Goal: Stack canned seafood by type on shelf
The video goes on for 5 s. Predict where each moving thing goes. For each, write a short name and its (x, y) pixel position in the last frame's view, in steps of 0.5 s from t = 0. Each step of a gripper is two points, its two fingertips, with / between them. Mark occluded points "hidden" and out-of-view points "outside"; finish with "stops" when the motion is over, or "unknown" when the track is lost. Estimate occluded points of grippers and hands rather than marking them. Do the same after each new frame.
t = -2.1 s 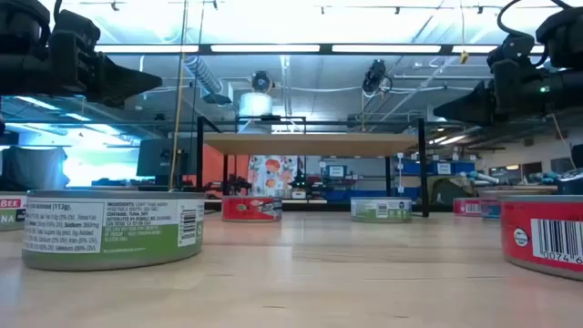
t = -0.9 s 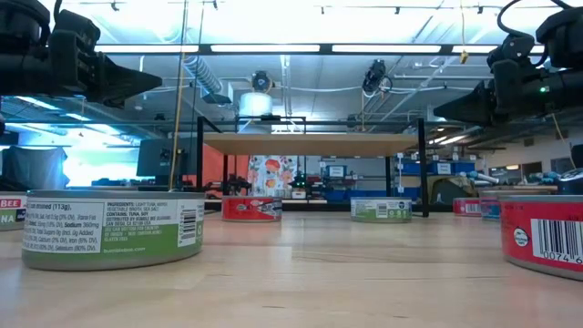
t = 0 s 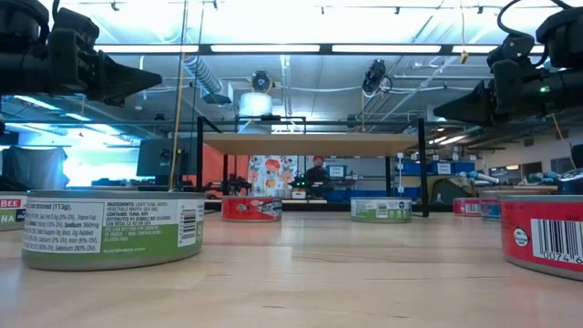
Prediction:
robot's left gripper: (161, 80)/(161, 80) (161, 80)/(161, 80) (160, 72)/(160, 72) (157, 77)/(157, 77) (168, 64)/(168, 64) (172, 87)/(171, 87) (179, 103)/(179, 103) (192, 106)/(190, 104) (195, 112)/(194, 111) (181, 100)/(181, 100) (182, 84)/(180, 82)

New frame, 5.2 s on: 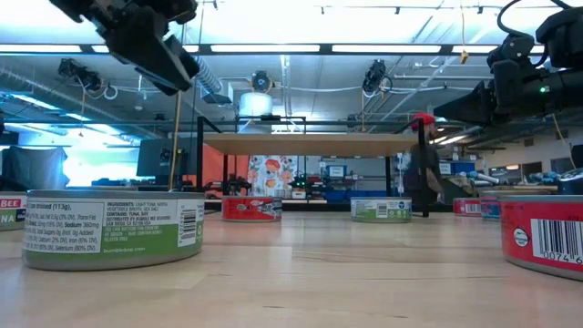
red tuna can: (251, 209) (251, 209) (251, 209) (251, 209) (256, 209) (250, 209) (244, 197) (234, 188) (231, 195) (230, 204) (230, 214)
robot's left gripper: (187, 89)/(184, 86) (217, 136)/(216, 136) (239, 178)/(238, 178) (237, 185)/(233, 188) (243, 204)/(237, 209) (241, 202)/(241, 202) (236, 179)/(236, 179) (240, 132)/(240, 131) (229, 142)/(229, 141) (198, 165)/(185, 164) (187, 187)/(171, 187)

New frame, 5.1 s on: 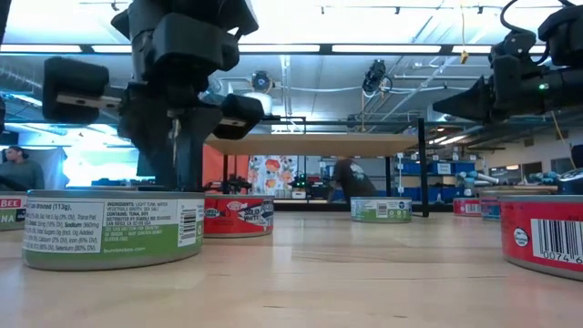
red tuna can: (230, 216) (235, 210) (241, 205) (247, 194) (254, 173) (250, 175) (250, 185) (238, 204) (234, 210) stops
robot's left gripper: (186, 191)/(171, 192) (196, 205)/(184, 208) (210, 209)/(209, 209) (225, 168)/(225, 168) (245, 120)/(245, 120) (255, 128)/(255, 128) (248, 140)/(248, 140) (251, 150)/(251, 150) (239, 165)/(239, 165) (229, 196)/(229, 196) (238, 193)/(238, 193)

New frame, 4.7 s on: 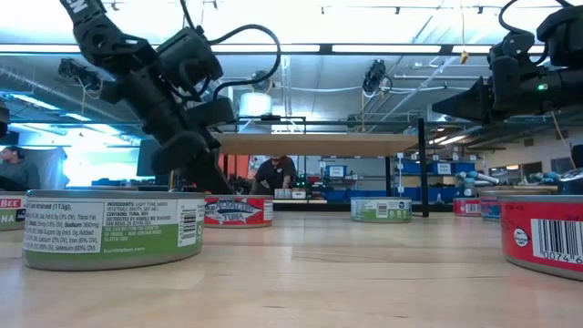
red tuna can: (234, 210) (237, 211) (239, 211) (239, 211) (241, 211) (240, 211) (248, 202) (255, 193) (256, 189) (258, 185) (259, 183)
robot's left gripper: (232, 199)/(232, 199) (238, 190)/(238, 190) (241, 172)/(241, 172) (210, 181)/(202, 181) (215, 205)/(203, 208) (220, 208)/(218, 208) (231, 188)/(231, 188) (253, 147)/(252, 147) (274, 112)/(274, 112) (261, 120)/(261, 120) (267, 123)/(267, 123)

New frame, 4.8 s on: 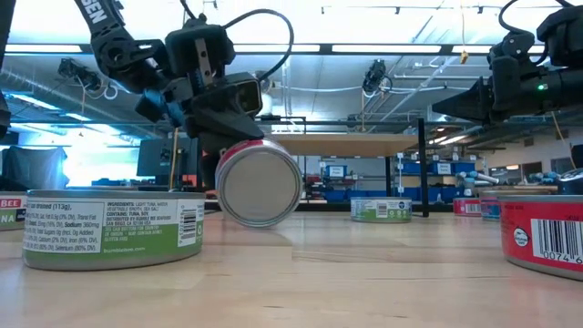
red tuna can: (259, 182) (259, 185) (276, 185) (281, 185) (284, 186) (287, 186) stops
robot's left gripper: (261, 137)/(261, 137) (263, 139)/(263, 139) (278, 143)/(278, 142) (283, 140)/(281, 132) (284, 145)/(281, 128) (289, 137)/(285, 121) (298, 111)/(292, 98) (294, 114)/(288, 104) (266, 120)/(260, 111) (258, 138)/(250, 130) (267, 119)/(252, 105)

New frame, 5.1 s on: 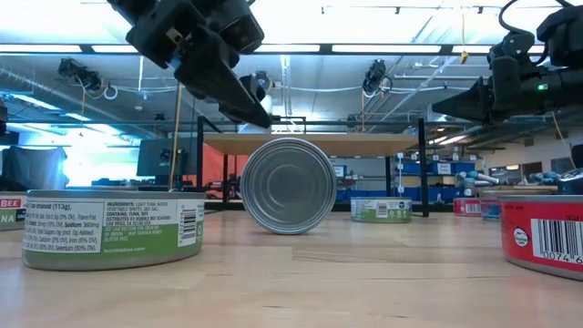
red tuna can: (289, 186) (289, 186) (289, 186) (289, 186) (289, 186) (289, 186) (289, 186) (291, 169) (296, 142) (301, 115) (304, 121)
robot's left gripper: (267, 124)/(250, 108) (281, 133)/(261, 118) (282, 134)/(260, 123) (272, 139)/(251, 129) (277, 134)/(257, 118) (281, 153)/(271, 136) (290, 168)/(281, 154) (289, 161)/(283, 154) (311, 88)/(310, 95) (299, 96)/(300, 105) (303, 126)/(304, 135)

